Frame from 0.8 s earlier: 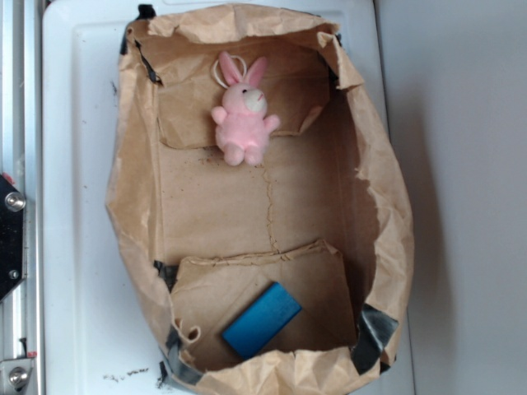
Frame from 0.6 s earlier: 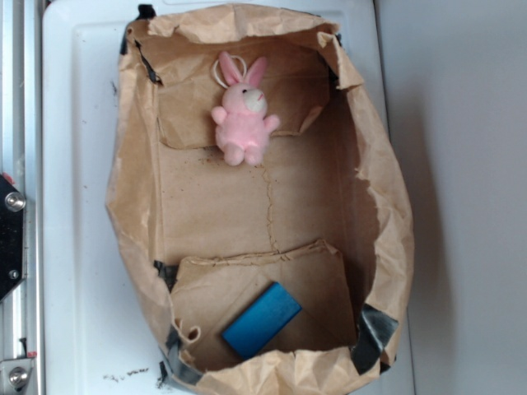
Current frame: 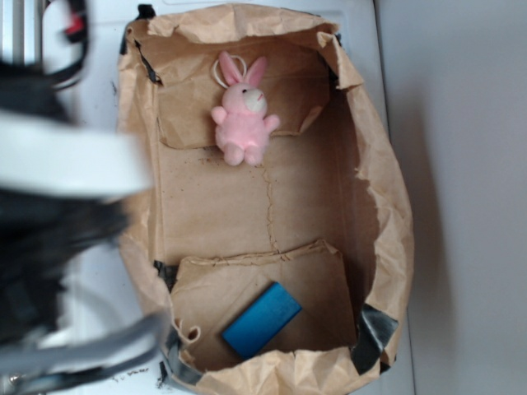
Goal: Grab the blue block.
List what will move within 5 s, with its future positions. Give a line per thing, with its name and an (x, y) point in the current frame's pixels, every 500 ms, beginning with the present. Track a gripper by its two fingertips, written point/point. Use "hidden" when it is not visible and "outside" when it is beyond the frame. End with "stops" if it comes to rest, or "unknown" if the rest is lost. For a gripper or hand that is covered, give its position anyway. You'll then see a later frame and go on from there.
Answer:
robot's right gripper: (67, 148)/(75, 272) (223, 117)/(260, 211) (254, 154)/(303, 230) (266, 224)/(318, 299) (265, 259)/(313, 336) (265, 260)/(314, 337) (282, 267)/(334, 337) (290, 263)/(343, 329) (308, 274)/(363, 335) (297, 294)/(349, 357) (261, 284)/(309, 355)

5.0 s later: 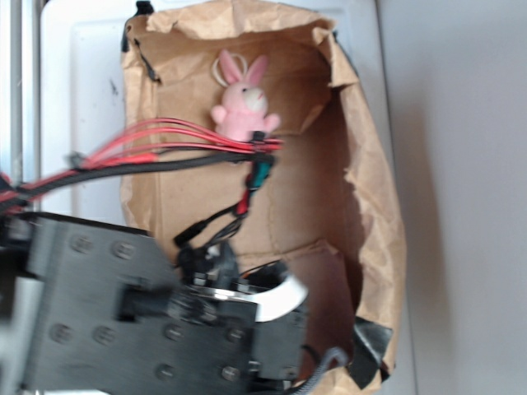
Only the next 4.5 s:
blue block: hidden hidden (262, 320) hidden hidden hidden hidden hidden hidden (226, 198)
robot's right gripper: (261, 284)/(309, 355) (247, 252)/(292, 322) (264, 250)/(306, 317) (279, 284)/(319, 353) (281, 296)/(320, 361) (281, 293)/(319, 354) (267, 304)/(299, 349) (269, 194)/(297, 242) (267, 150)/(280, 213) (293, 146)/(299, 218)

